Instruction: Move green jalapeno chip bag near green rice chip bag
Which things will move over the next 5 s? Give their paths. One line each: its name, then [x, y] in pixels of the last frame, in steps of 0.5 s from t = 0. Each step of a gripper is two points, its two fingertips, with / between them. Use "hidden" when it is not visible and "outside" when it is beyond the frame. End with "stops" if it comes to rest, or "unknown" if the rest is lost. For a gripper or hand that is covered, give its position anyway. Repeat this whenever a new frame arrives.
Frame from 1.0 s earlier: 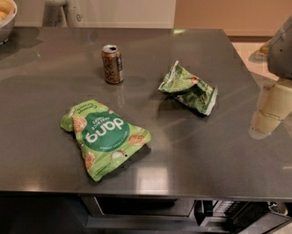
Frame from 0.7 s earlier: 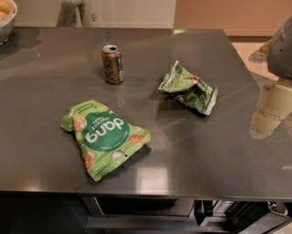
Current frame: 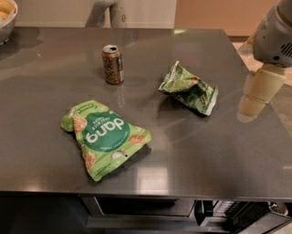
green jalapeno chip bag: [188, 89] [188, 89] [188, 89] [188, 89] [188, 89] [188, 89] [188, 89] [188, 88] [185, 88] [175, 92] [163, 99]
robot gripper with beige fingers: [245, 120]/[239, 52] [230, 109]/[229, 49] [218, 106]/[220, 52] [209, 102]/[215, 56] [204, 103]/[212, 60] [200, 106]/[208, 65] [196, 107]/[203, 74] [195, 99]/[198, 84] [193, 94]/[194, 87] [185, 97]/[186, 89] [174, 104]/[176, 96]

